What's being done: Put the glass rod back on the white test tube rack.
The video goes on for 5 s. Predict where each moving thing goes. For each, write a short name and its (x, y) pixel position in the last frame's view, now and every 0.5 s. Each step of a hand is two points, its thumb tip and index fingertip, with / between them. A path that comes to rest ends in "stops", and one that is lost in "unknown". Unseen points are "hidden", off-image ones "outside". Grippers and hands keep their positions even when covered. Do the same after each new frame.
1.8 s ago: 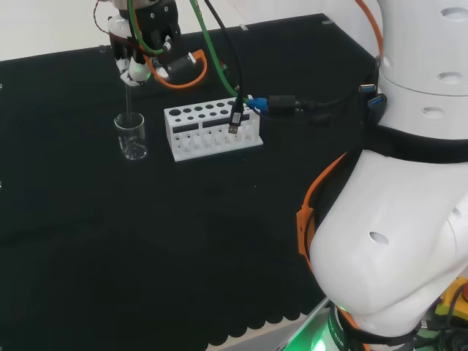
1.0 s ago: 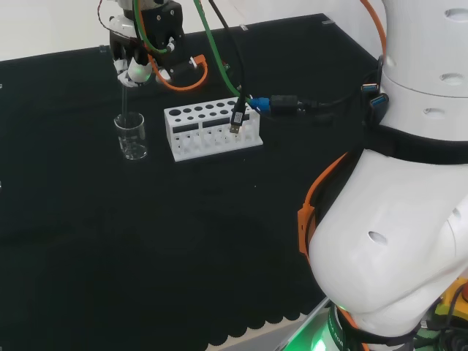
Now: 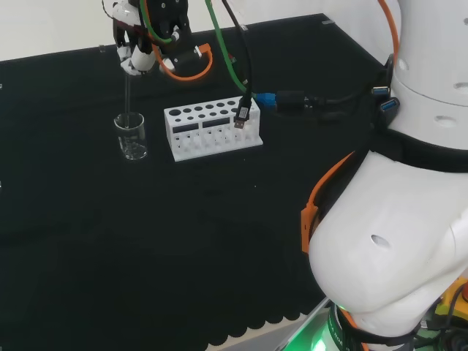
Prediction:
glass rod: (127, 83) (130, 73) (142, 63) (165, 51) (187, 52) (195, 56) (196, 63) (195, 68) (191, 72) (189, 75) (189, 75)
five-fingered robot hand: (127, 69)/(125, 56) (131, 55)/(129, 43) (143, 43)/(140, 30) (166, 32)/(164, 18) (189, 34)/(186, 20) (197, 38)/(195, 24) (198, 46)/(196, 32) (196, 52)/(195, 38) (192, 56)/(189, 42) (189, 60)/(187, 46) (190, 60)/(188, 47)

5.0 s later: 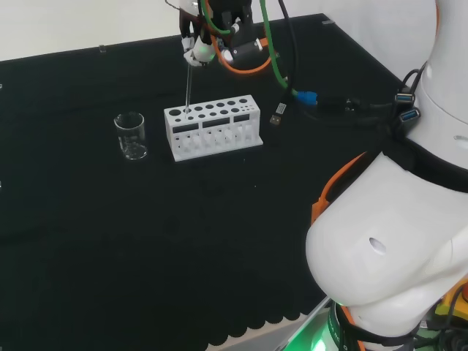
glass rod: (189, 75) (196, 73) (195, 77) (192, 81) (189, 92) (188, 93) stops
five-fingered robot hand: (190, 60)/(188, 47) (197, 59)/(195, 45) (197, 63)/(195, 50) (192, 67)/(189, 54) (187, 72)/(184, 60) (186, 71)/(182, 59) (186, 68)/(182, 57) (188, 70)/(184, 57) (187, 71)/(178, 52) (187, 72)/(172, 47) (185, 73)/(167, 40)

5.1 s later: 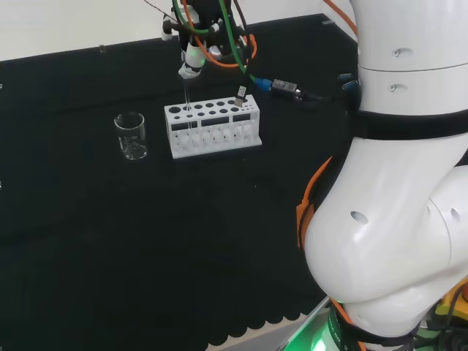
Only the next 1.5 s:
five-fingered robot hand: (185, 73)/(167, 37) (191, 67)/(174, 29) (202, 61)/(194, 45) (207, 58)/(203, 48)

